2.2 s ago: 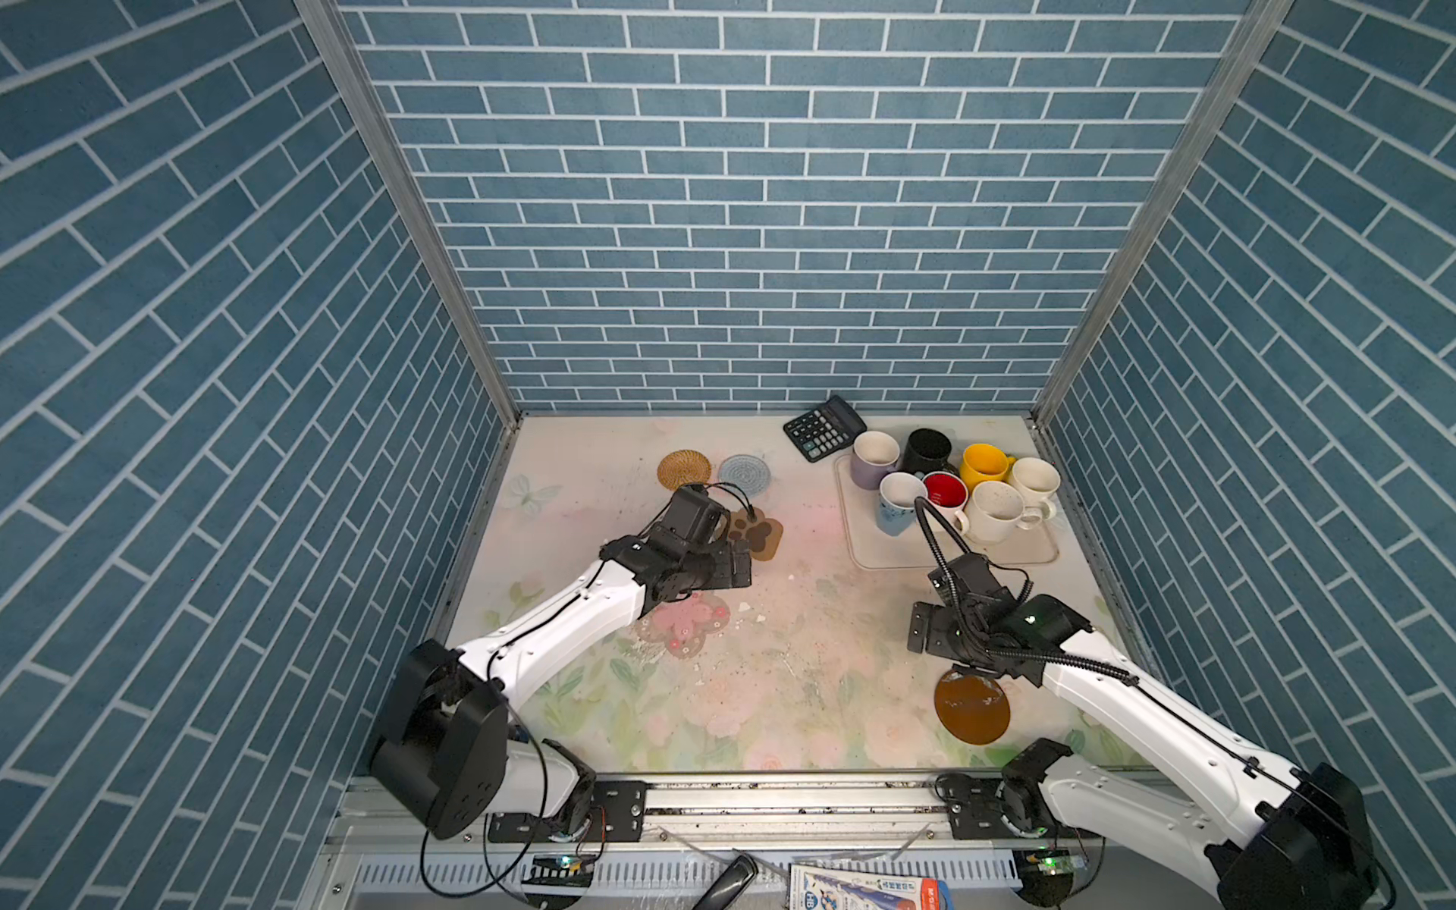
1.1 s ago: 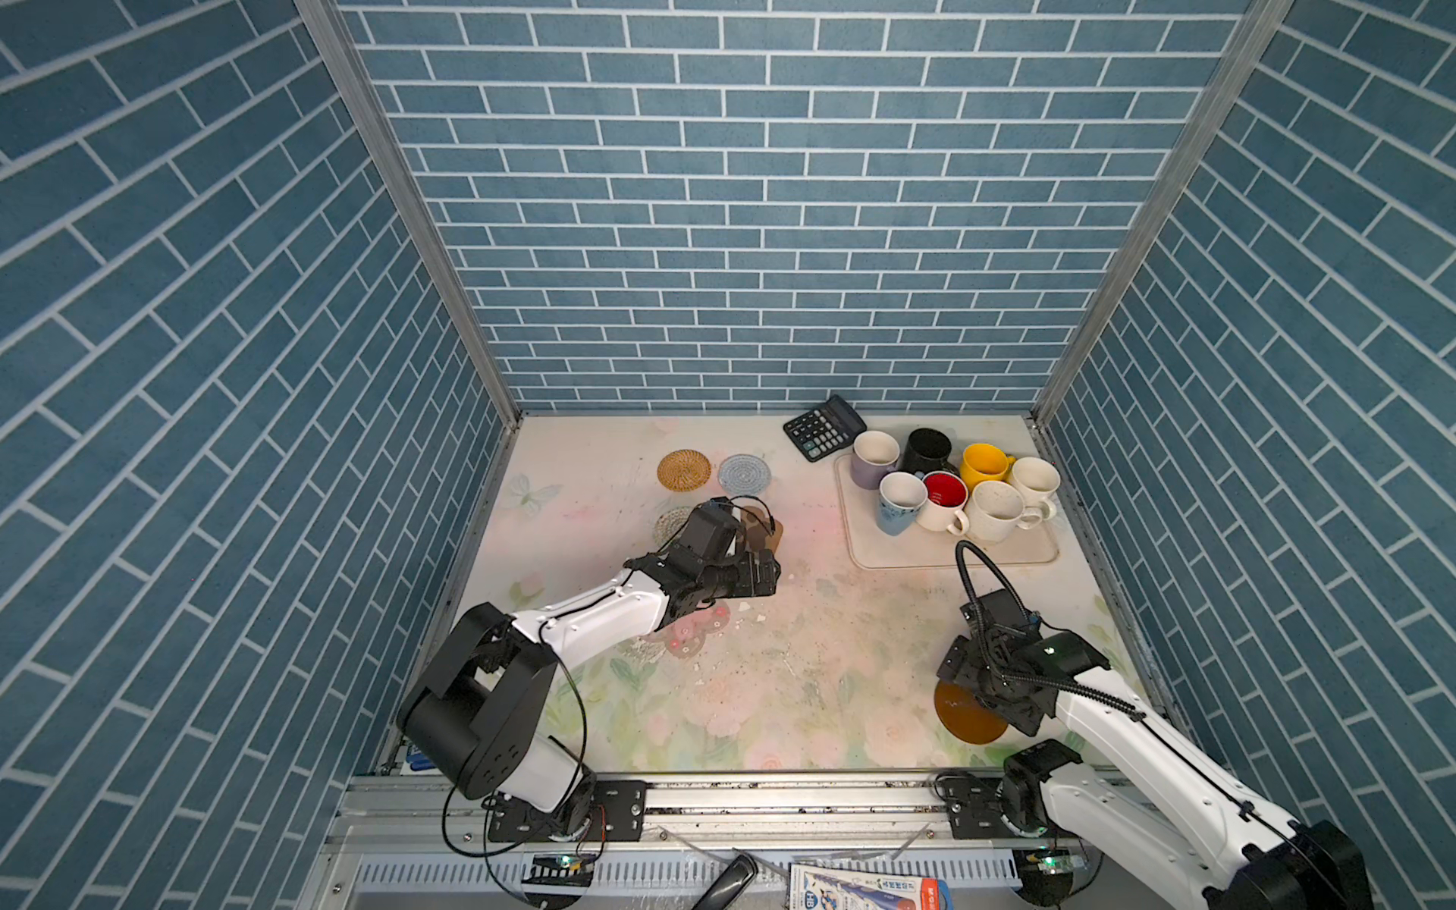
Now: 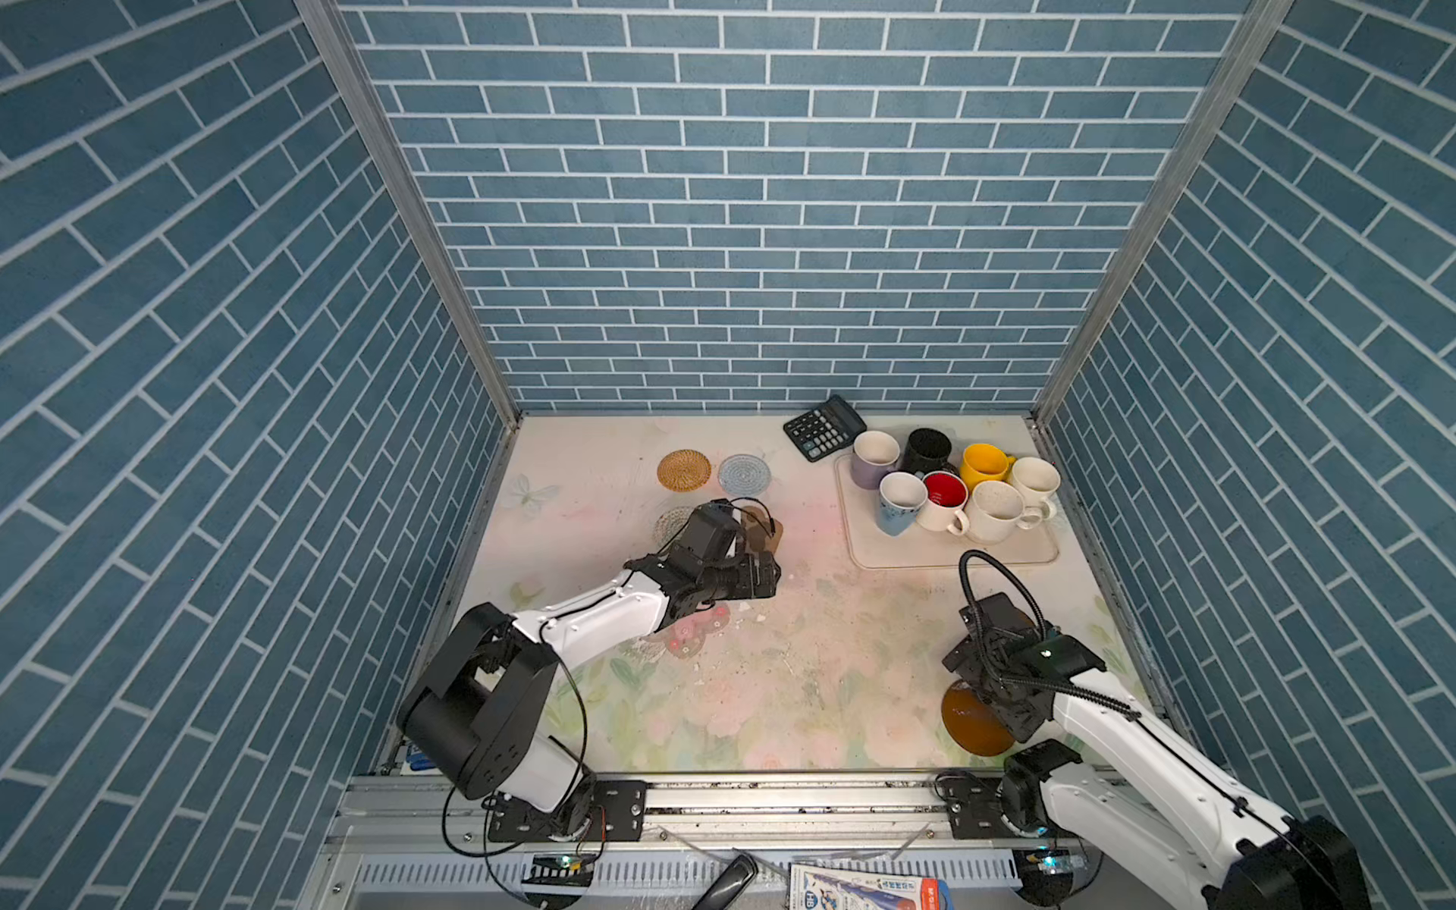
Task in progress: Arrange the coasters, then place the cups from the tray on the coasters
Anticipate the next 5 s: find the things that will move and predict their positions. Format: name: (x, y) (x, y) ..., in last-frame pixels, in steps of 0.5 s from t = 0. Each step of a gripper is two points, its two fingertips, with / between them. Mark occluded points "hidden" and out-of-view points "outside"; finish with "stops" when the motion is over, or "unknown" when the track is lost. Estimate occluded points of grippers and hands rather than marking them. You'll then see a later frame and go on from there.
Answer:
glossy brown round coaster: (978, 717) (980, 721) (917, 662) (875, 629) (871, 628) (869, 626) (842, 617) (798, 602) (774, 587) (757, 576) (762, 578)
robot's left gripper: (729, 576)/(780, 573) (731, 577)/(781, 574) (721, 575)/(773, 571) (695, 581)/(748, 576) (690, 583)/(744, 579) (689, 585)/(743, 580) (675, 581)/(729, 574) (650, 593)/(704, 580) (639, 600)/(693, 587) (637, 604)/(692, 592) (663, 585)/(719, 578)
robot's right gripper: (960, 666)/(1008, 717) (949, 674)/(1005, 715) (885, 616)/(936, 650) (838, 581)/(887, 608) (873, 601)/(903, 608) (879, 631)/(880, 631) (832, 615)/(833, 615) (782, 601)/(783, 601) (756, 579)/(757, 579) (746, 569)/(747, 569) (790, 550)/(792, 550)

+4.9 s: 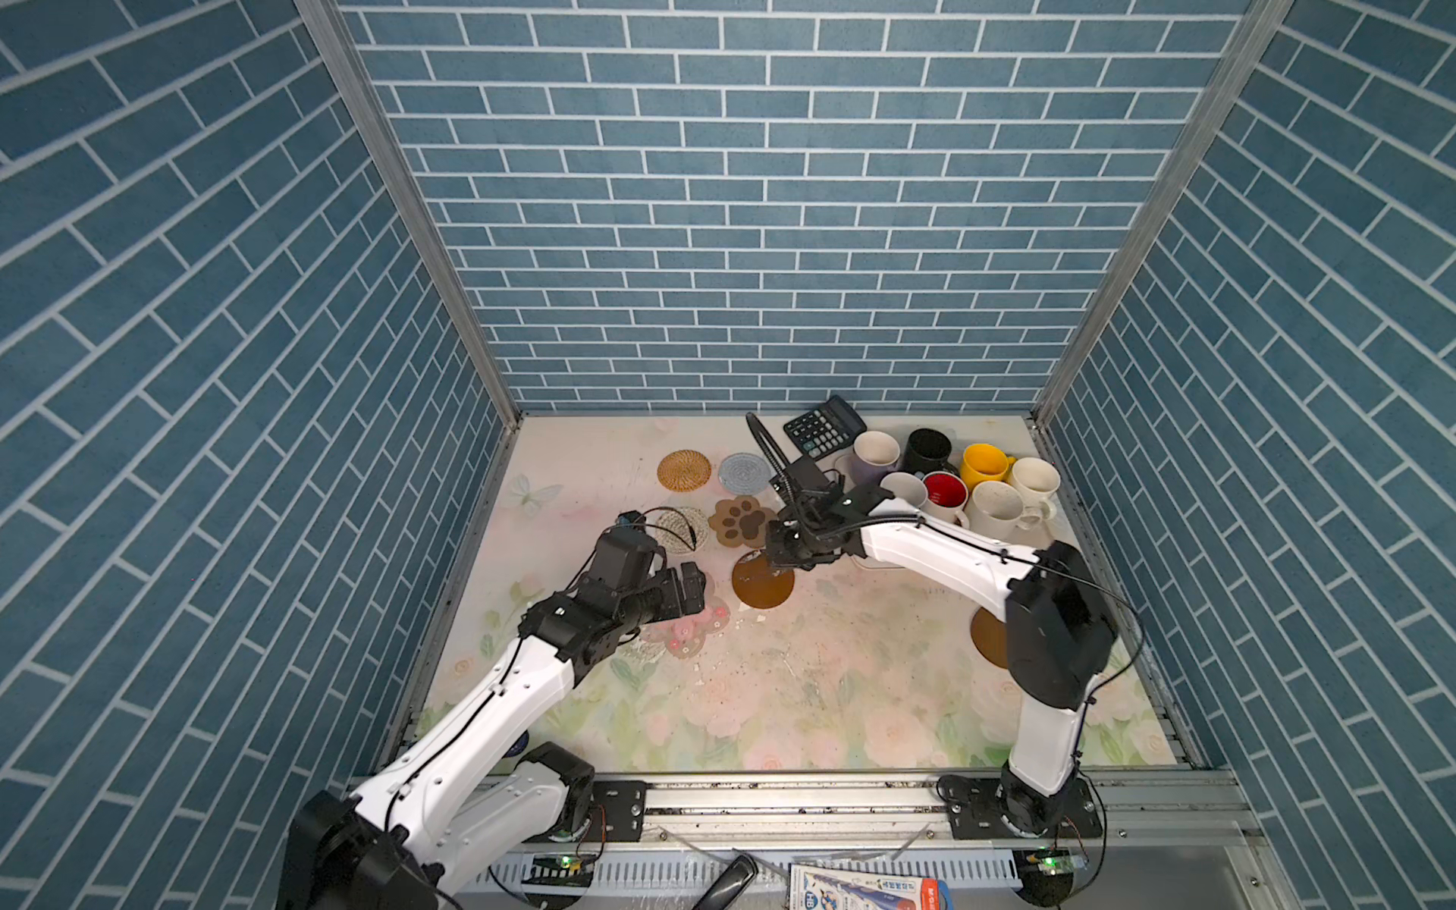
matte brown round coaster: (1006, 635) (1006, 635) (1006, 635) (1006, 635) (1004, 629) (981, 615) stops
robot's left gripper: (649, 589)/(705, 579) (722, 572)/(777, 572) (754, 568)/(808, 571) (756, 566)/(810, 569) (747, 578)/(800, 580) (740, 571)/(794, 571) (734, 571)/(788, 570) (732, 569)/(786, 568) (724, 574)/(778, 573) stops
robot's right gripper: (774, 555)/(776, 555) (918, 574)/(920, 574) (1005, 618)/(1006, 619) (1012, 632)/(1013, 633) (1001, 635)/(1002, 637) (976, 617)/(977, 618) (922, 626)/(923, 627) (961, 597)/(962, 598) (979, 617)/(981, 618) (962, 607)/(963, 608) (966, 594)/(996, 612)

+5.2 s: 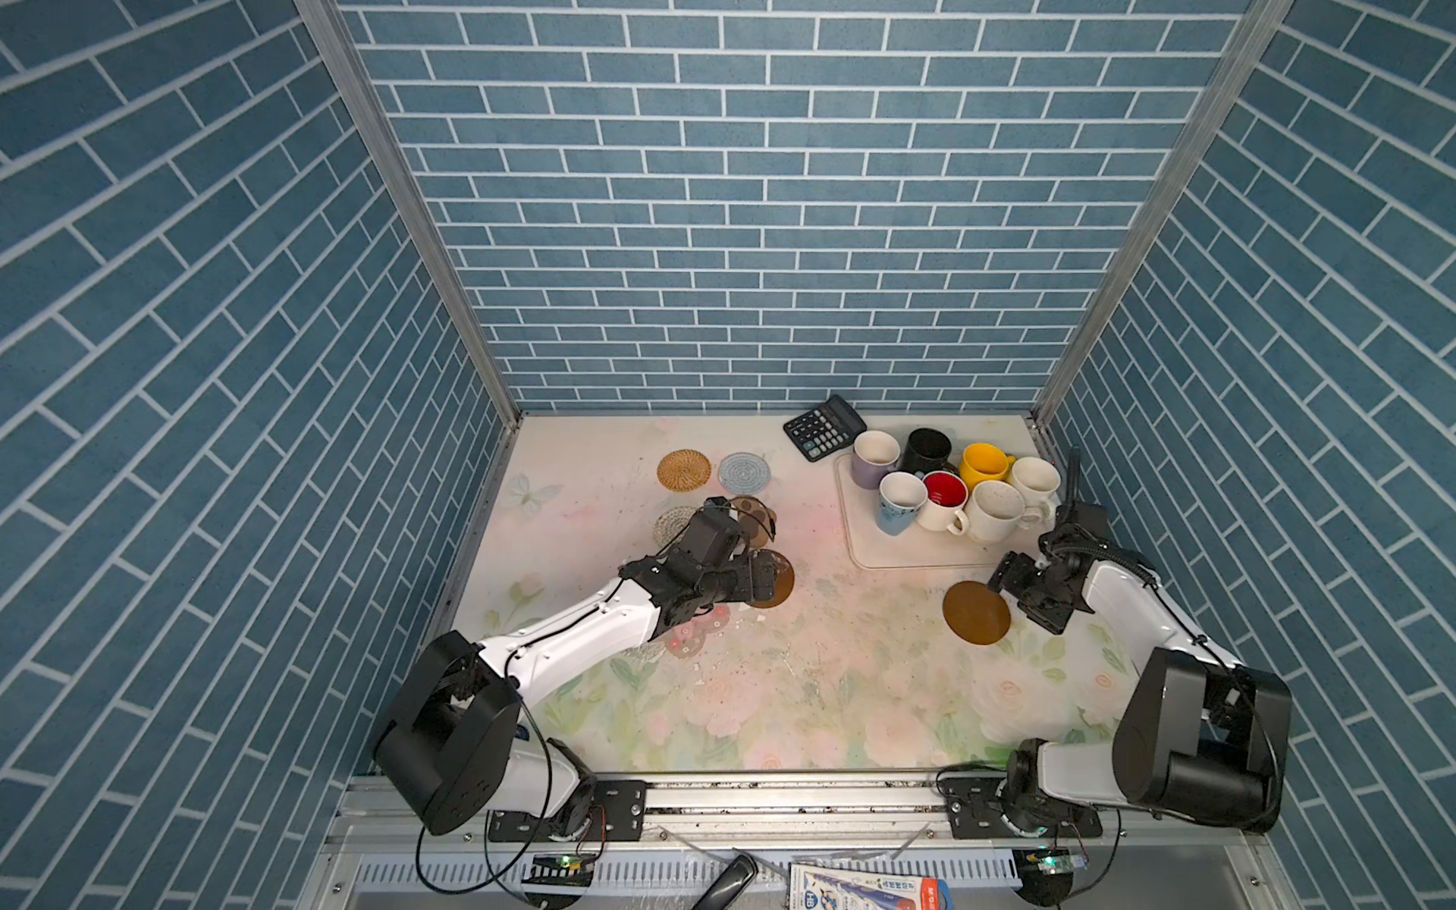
matte brown round coaster: (976, 612) (974, 611) (963, 610) (928, 618) (898, 631) (896, 635) (896, 635) (869, 633) (837, 631) (797, 634) (772, 639)
robot's left gripper: (721, 573)/(775, 571) (714, 583)/(767, 581) (705, 585)/(757, 581) (695, 587)/(748, 583) (692, 591)/(745, 587) (691, 593)/(744, 588) (687, 600)/(740, 596) (682, 598)/(735, 592) (671, 599)/(723, 591) (661, 599)/(713, 589) (657, 600)/(710, 590)
robot's right gripper: (989, 585)/(1028, 614) (990, 586)/(1020, 616) (966, 581)/(993, 603) (924, 584)/(952, 597) (882, 595)/(912, 605) (891, 614)/(925, 625) (896, 628)/(934, 640) (884, 634)/(915, 643) (845, 629)/(875, 633) (799, 630)/(827, 628) (769, 634)/(794, 631)

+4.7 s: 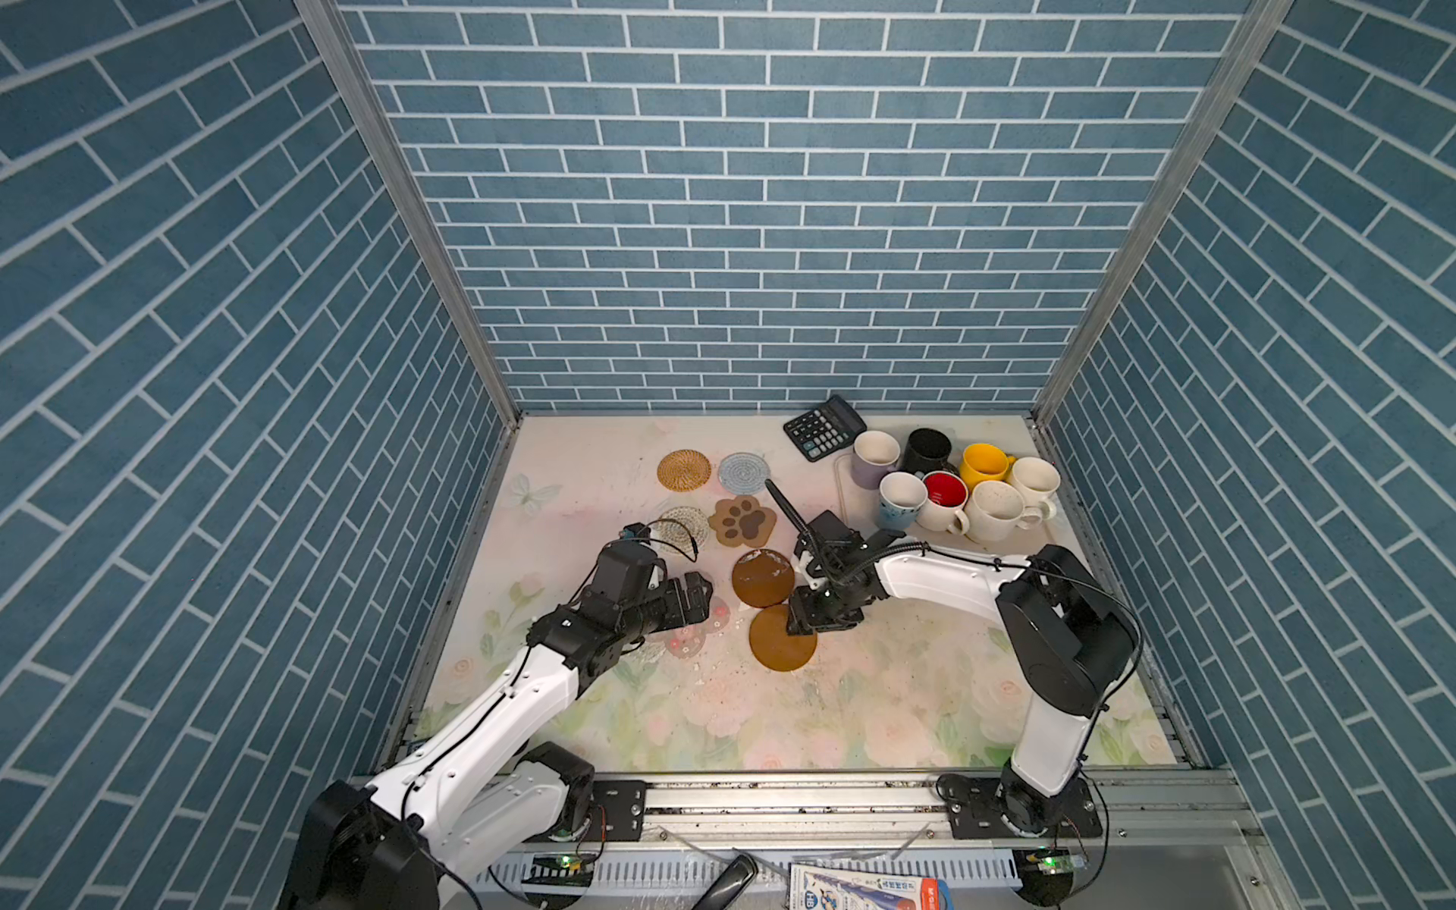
pale rectangular tray: (944, 507) (944, 507) (944, 507) (944, 507) (944, 507) (944, 507) (944, 507) (944, 507) (944, 507) (940, 517) (930, 537)
lavender mug: (876, 460) (876, 460) (876, 460) (876, 460) (876, 460) (876, 460) (876, 460) (876, 460) (876, 460) (869, 468) (856, 485)
black mug: (926, 453) (926, 453) (926, 453) (926, 453) (926, 453) (926, 453) (926, 453) (926, 453) (926, 453) (920, 461) (910, 479)
yellow mug: (985, 466) (985, 466) (985, 466) (985, 466) (985, 466) (985, 466) (985, 466) (985, 466) (985, 466) (980, 475) (971, 492)
light blue mug: (901, 503) (901, 503) (901, 503) (901, 503) (901, 503) (901, 503) (901, 503) (901, 503) (901, 503) (894, 512) (881, 532)
white mug with red interior: (942, 503) (942, 503) (942, 503) (942, 503) (942, 503) (942, 503) (942, 503) (942, 503) (942, 503) (938, 512) (927, 531)
large speckled white mug: (996, 510) (996, 510) (996, 510) hidden (996, 510) (996, 510) (996, 510) (996, 510) (996, 510) (992, 519) (983, 539)
plain white mug: (1033, 485) (1033, 485) (1033, 485) (1033, 485) (1033, 485) (1033, 485) (1033, 485) (1033, 485) (1033, 485) (1027, 493) (1020, 511)
robot's left gripper: (659, 599)/(711, 588) (656, 601)/(708, 591) (659, 590)/(712, 583) (725, 564)/(773, 563) (797, 540)/(836, 537) (830, 542)/(863, 538) (842, 541)/(859, 538) (850, 539)/(852, 539) (850, 540)/(852, 539) (843, 552)/(846, 552) (834, 572)/(836, 571)
robot's right gripper: (788, 632)/(815, 629) (764, 636)/(791, 632) (772, 608)/(806, 603) (897, 537)/(930, 547) (956, 514)/(988, 539) (949, 498)/(983, 528) (946, 498)/(979, 526) (945, 502)/(979, 530) (949, 504)/(984, 533) (950, 513)/(986, 544) (947, 527)/(985, 558)

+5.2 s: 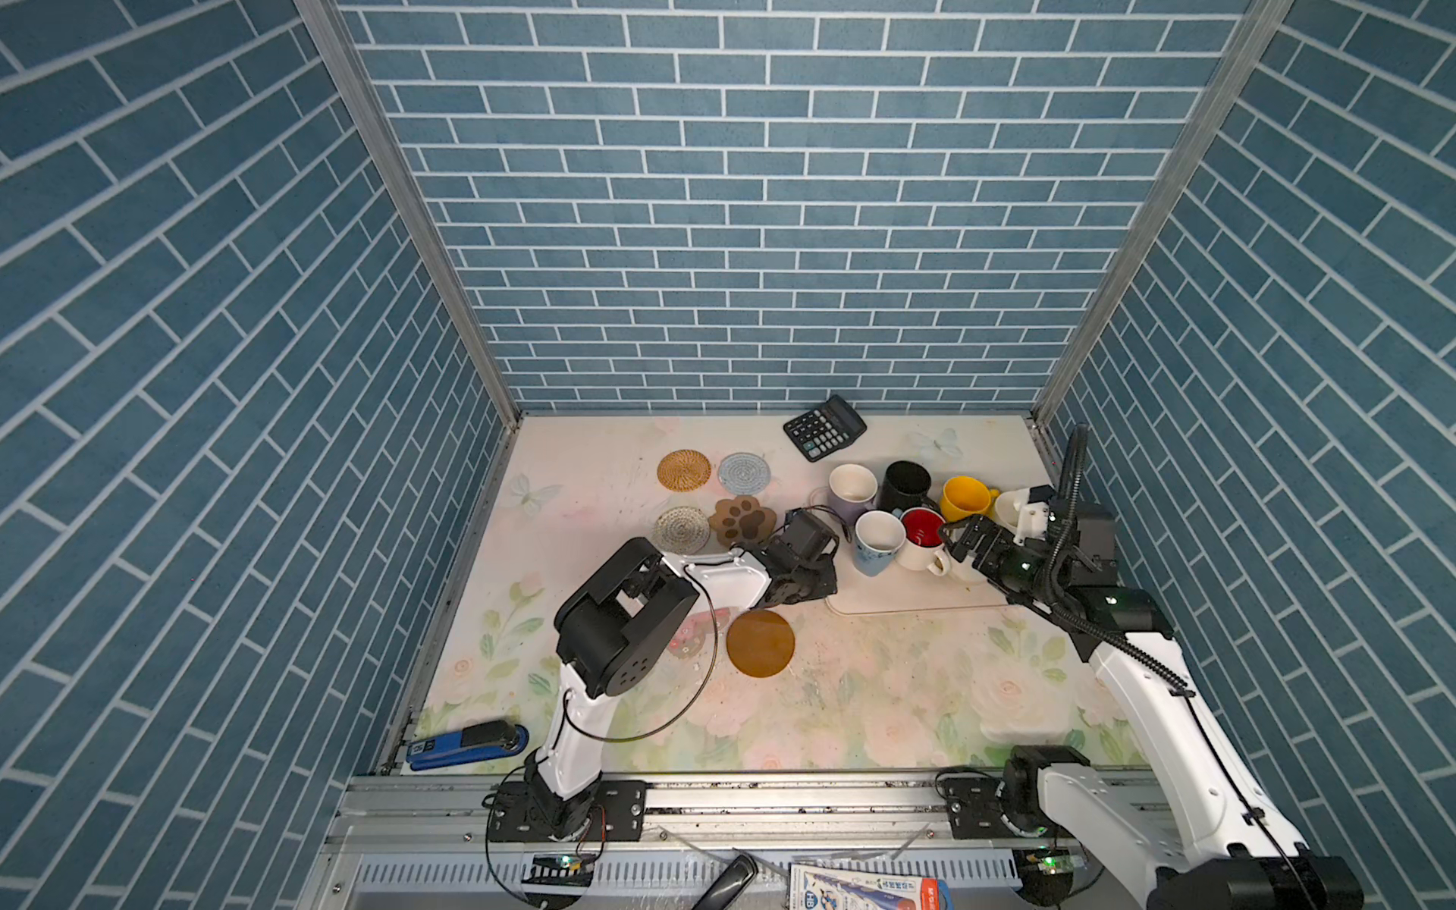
robot's left gripper: (826, 583)/(829, 583) (814, 599)/(817, 599) (812, 595)/(838, 596) (788, 565)/(834, 569) (733, 536)/(788, 535) (708, 534)/(762, 531) (700, 554)/(753, 551) stops
robot's right gripper: (940, 529)/(980, 560) (921, 538)/(964, 564) (925, 547)/(957, 564) (933, 542)/(959, 554) (917, 494)/(921, 495) (877, 444)/(879, 444) (870, 468)/(871, 468) (854, 480)/(855, 480) (828, 478)/(829, 478) (804, 488)/(805, 488) (796, 488)/(798, 488)

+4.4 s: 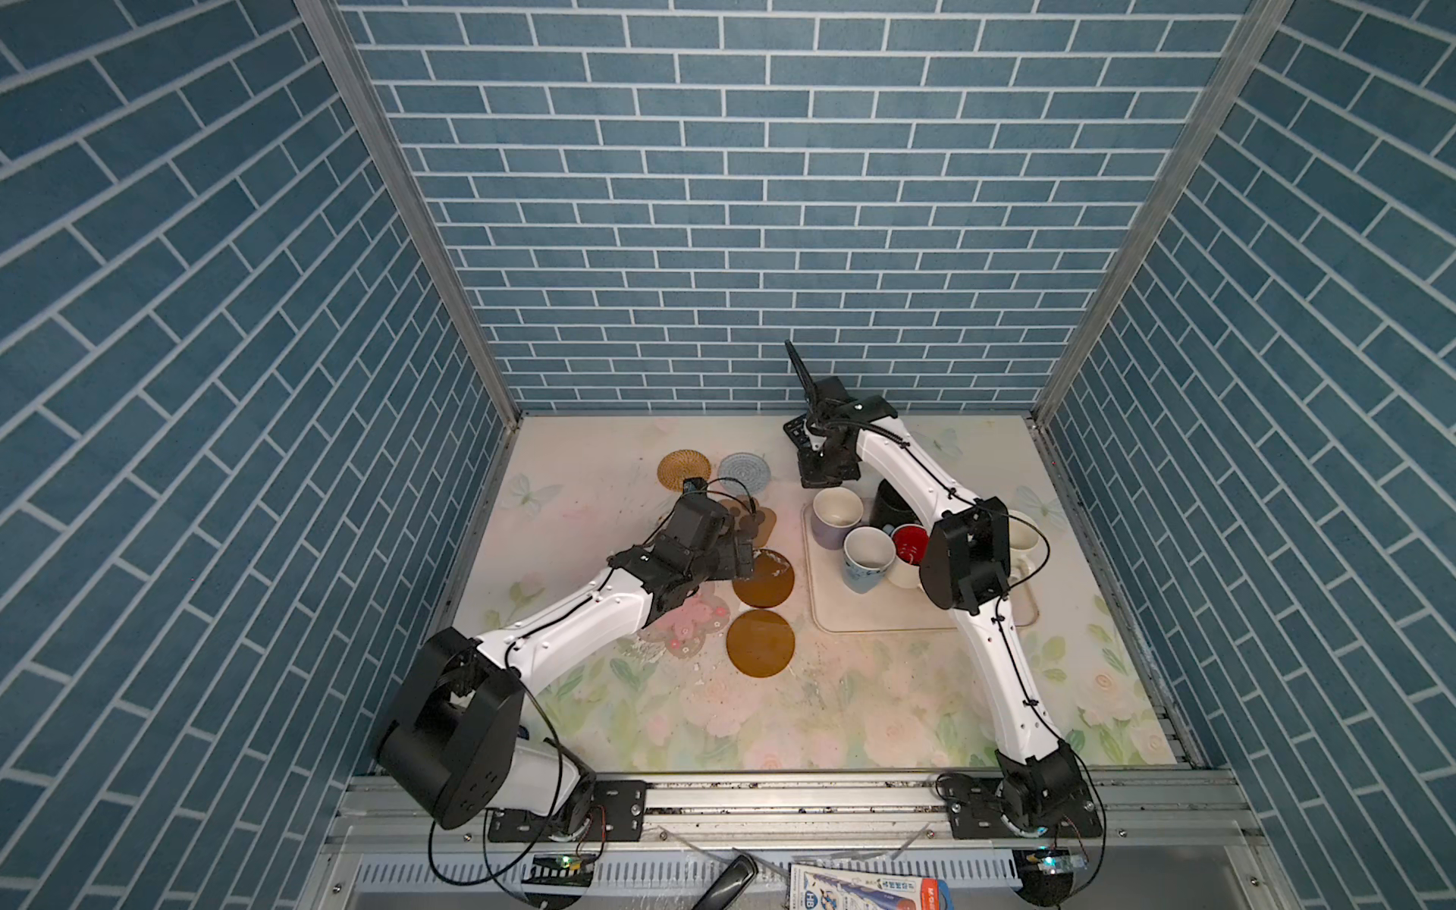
robot's right gripper: (810, 485)/(811, 485) (791, 495)/(792, 494) (850, 455)/(851, 455) (871, 492)/(872, 492) (868, 514)/(869, 514) (865, 511)/(866, 511) (855, 497)/(857, 497) (837, 475)/(838, 475) (813, 480)/(814, 480) (794, 490)/(795, 490) (843, 470)/(844, 470)

